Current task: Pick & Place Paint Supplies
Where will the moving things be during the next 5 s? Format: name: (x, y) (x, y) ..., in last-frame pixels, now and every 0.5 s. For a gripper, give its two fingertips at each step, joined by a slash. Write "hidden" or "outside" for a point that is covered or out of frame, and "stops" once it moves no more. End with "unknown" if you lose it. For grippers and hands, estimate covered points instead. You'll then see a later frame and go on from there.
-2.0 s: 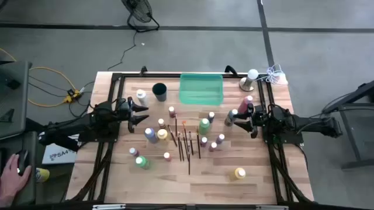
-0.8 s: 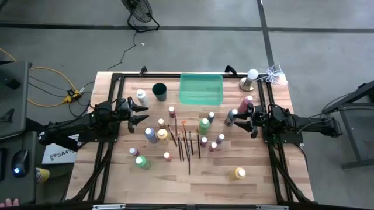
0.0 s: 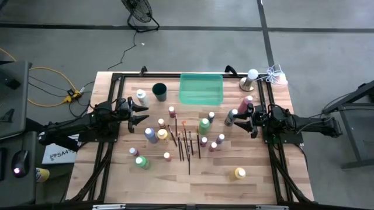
robot's right gripper: (234, 122)/(233, 116) (234, 122)/(233, 116) (234, 122)/(233, 116) (234, 122)/(233, 116) (234, 124)/(233, 119) (238, 121)/(238, 115) (239, 112)/(242, 105) (235, 115)/(238, 108) (232, 114)/(236, 108) (230, 114)/(233, 108) (231, 112)/(233, 109)

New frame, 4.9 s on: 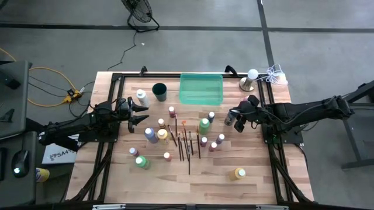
dark gray paint bottle: (231, 117) (228, 109) (220, 92) (216, 83) (215, 80) (216, 79) stops
robot's right gripper: (231, 112)/(233, 109) (229, 103)/(232, 100) (223, 84)/(225, 81) (216, 74)/(219, 72) (212, 69)/(215, 68) (214, 69)/(217, 67) (216, 69)/(220, 68) (217, 69)/(220, 68) (216, 71)/(221, 69) (226, 72)/(231, 69) (248, 90)/(253, 88)

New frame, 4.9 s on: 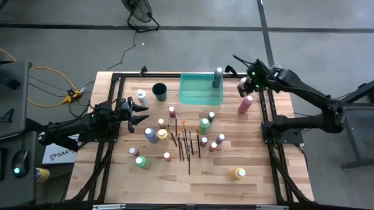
pink paint bottle: (245, 105) (245, 105) (245, 105) (245, 105) (244, 100) (242, 95) (235, 90) (222, 86) (217, 85) stops
robot's right gripper: (245, 87)/(250, 85) (249, 92)/(256, 90) (248, 100)/(256, 98) (247, 99)/(252, 97) (247, 99)/(251, 98) (247, 95)/(251, 93) (240, 82)/(243, 80) (224, 78)/(227, 76) (217, 79)/(220, 77) stops

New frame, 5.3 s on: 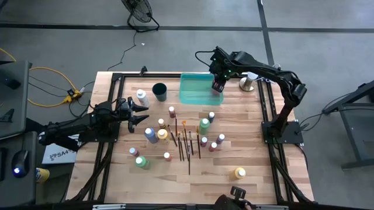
robot's right gripper: (217, 82)/(219, 78) (218, 82)/(220, 78) (218, 81)/(222, 75) (223, 82)/(228, 75) (230, 96)/(235, 89) (215, 107)/(219, 98) (208, 119)/(207, 109) (206, 124)/(205, 115) (204, 126)/(203, 117) stops

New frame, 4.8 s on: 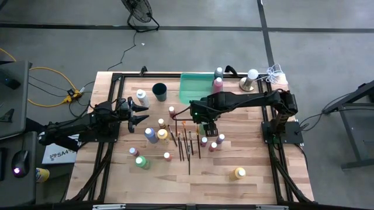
green paint bottle: (204, 127) (202, 125) (203, 116) (209, 98) (213, 93) (215, 94) (217, 95) stops
robot's right gripper: (206, 126)/(205, 118) (205, 125)/(205, 121) (202, 113)/(203, 109) (210, 93)/(212, 89) (215, 87)/(217, 83) (215, 90)/(217, 86) (217, 92)/(219, 89) (217, 93)/(220, 90) (218, 95)/(221, 89) (224, 92)/(227, 86) (233, 102)/(238, 97)

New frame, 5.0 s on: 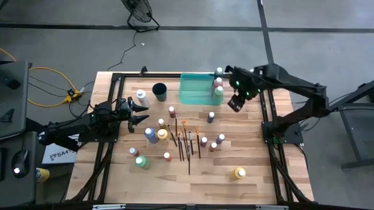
yellow paint bottle: (237, 174) (237, 174) (237, 174) hidden hidden hidden hidden hidden hidden (230, 118) (214, 104)
robot's right gripper: (233, 102)/(238, 97) (233, 133)/(238, 127) (243, 159)/(248, 153) (244, 168)/(249, 163) (238, 171)/(245, 166) (239, 174)/(245, 169) (240, 173)/(244, 170) (240, 169)/(244, 166) (241, 150)/(244, 146) (238, 120)/(241, 117) (222, 103)/(225, 99)

